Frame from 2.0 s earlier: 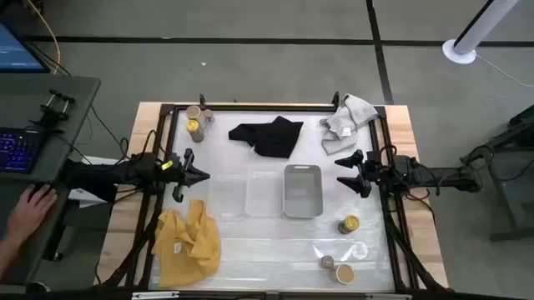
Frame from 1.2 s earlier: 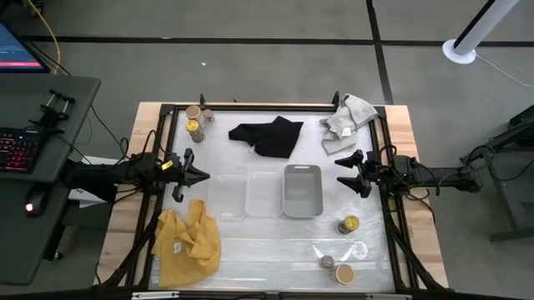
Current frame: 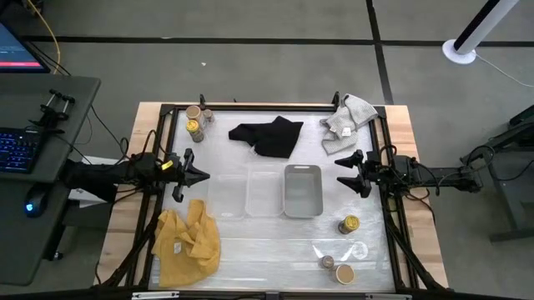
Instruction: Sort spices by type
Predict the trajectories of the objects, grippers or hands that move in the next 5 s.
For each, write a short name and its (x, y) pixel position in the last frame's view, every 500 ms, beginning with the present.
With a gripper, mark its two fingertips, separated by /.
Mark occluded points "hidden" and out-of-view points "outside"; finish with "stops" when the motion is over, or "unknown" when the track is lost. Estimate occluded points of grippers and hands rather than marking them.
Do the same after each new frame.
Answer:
robot's right gripper: (337, 178)/(335, 162) (337, 178)/(335, 162) (340, 169)/(337, 156) (374, 150)/(358, 138) (349, 195)/(336, 178) (341, 224)/(351, 208) (348, 233)/(361, 218) (347, 228)/(362, 212) (345, 233)/(356, 215) (346, 231)/(356, 216) (355, 219)/(361, 207)

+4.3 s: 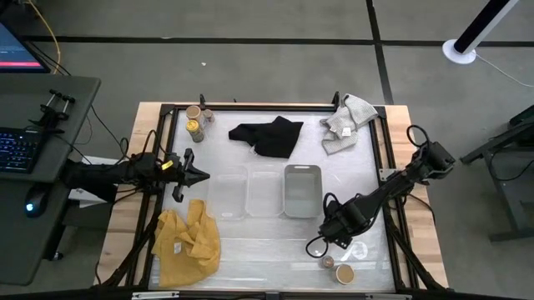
robot's left gripper: (210, 177)/(210, 177) (210, 177)/(210, 177) (210, 177)/(210, 177) (210, 177)/(210, 177) (210, 177)/(210, 177) (210, 177)/(210, 177) (210, 177)/(210, 177) (210, 176)/(210, 176) (183, 136)/(183, 136) (187, 128)/(193, 131) (185, 130)/(200, 133)
robot's right gripper: (345, 233)/(356, 215) (351, 227)/(357, 217) (325, 190)/(330, 177) (312, 177)/(314, 166) (308, 182)/(309, 170) (311, 182)/(311, 168) (313, 177)/(316, 163) (300, 172)/(307, 160) (301, 168)/(310, 156) (300, 156)/(311, 145) (309, 137)/(319, 125)

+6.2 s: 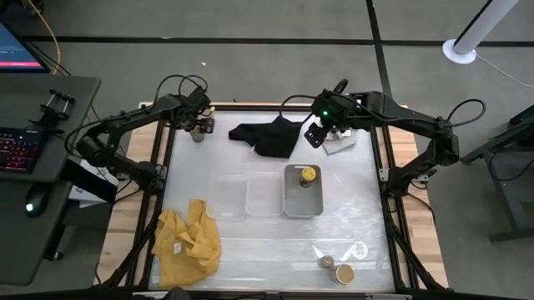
yellow-lidded spice jar: (195, 131) (196, 134) (198, 137) (223, 149) (254, 164) (286, 178) (292, 180) (293, 177) stops
robot's left gripper: (187, 126)/(201, 129) (186, 128)/(199, 130) (189, 132)/(198, 134) (227, 140)/(232, 143) (279, 164)/(280, 174) (292, 171)/(292, 182) (291, 171)/(291, 182) (294, 167)/(292, 181) (296, 162)/(295, 178) (261, 130)/(266, 145) (187, 107)/(202, 112)
robot's right gripper: (310, 128)/(321, 118) (310, 128)/(321, 118) (309, 133)/(319, 122) (312, 140)/(320, 129) (325, 128)/(335, 121) (325, 129)/(335, 120) (325, 129)/(335, 120) (325, 129)/(335, 120) (325, 129)/(335, 120) (325, 130)/(335, 120) (323, 124)/(334, 114)

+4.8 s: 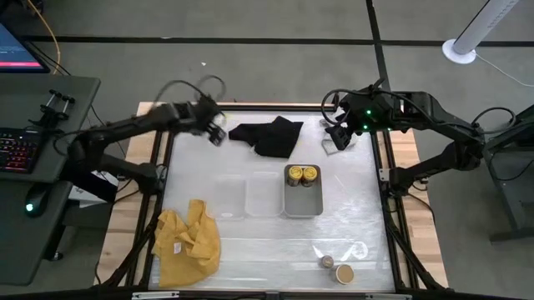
wooden-lidded jar of white spice: hidden (196, 118) (196, 118) (195, 119) (199, 130) (211, 155) (220, 176) stops
robot's left gripper: (204, 121)/(216, 129) (185, 109)/(199, 112) (187, 111)/(201, 115) (189, 112)/(200, 115) (185, 104)/(195, 107) (205, 152)/(207, 163) (218, 168)/(218, 181) (221, 168)/(220, 182) (219, 165)/(218, 182) (233, 152)/(237, 170) (248, 137)/(253, 154)
robot's right gripper: (325, 130)/(335, 120) (321, 122)/(332, 113) (321, 121)/(332, 113) (322, 122)/(333, 114) (322, 122)/(333, 114) (322, 125)/(332, 115) (322, 125)/(332, 115) (323, 126)/(333, 116) (323, 126)/(333, 116) (322, 164)/(328, 153) (343, 258)/(344, 258)

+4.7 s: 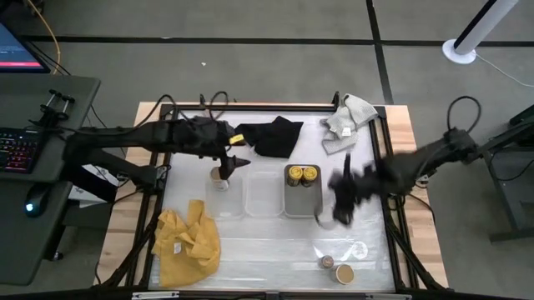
wooden-lidded jar of white spice: (342, 273) (342, 273) (342, 273) hidden (304, 235) (257, 230) (244, 223) (244, 223) hidden hidden hidden
robot's left gripper: (246, 144)/(251, 161) (247, 132)/(253, 150) (246, 131)/(252, 148) (246, 131)/(252, 148) (248, 134)/(252, 152) (247, 150)/(249, 168) (238, 152)/(243, 170) (238, 200)/(241, 220) (246, 211)/(242, 231) stops
robot's right gripper: (333, 210)/(335, 205) (347, 273)/(347, 273) (348, 273)/(348, 273) (345, 234)/(345, 234) (302, 239)/(302, 239) (256, 230)/(256, 230) (249, 224)/(249, 224) (301, 216)/(301, 216) (315, 206)/(315, 206) stops

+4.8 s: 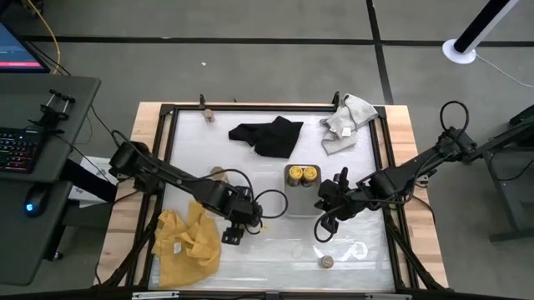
robot's left gripper: (247, 212)/(243, 231) (249, 212)/(246, 228) (242, 197)/(241, 213) (210, 179)/(213, 193) (208, 181)/(213, 194) (207, 178)/(213, 192) (211, 179)/(217, 195) (215, 172)/(219, 189) (210, 205)/(210, 206) (213, 200)/(213, 200) (216, 194)/(216, 194)

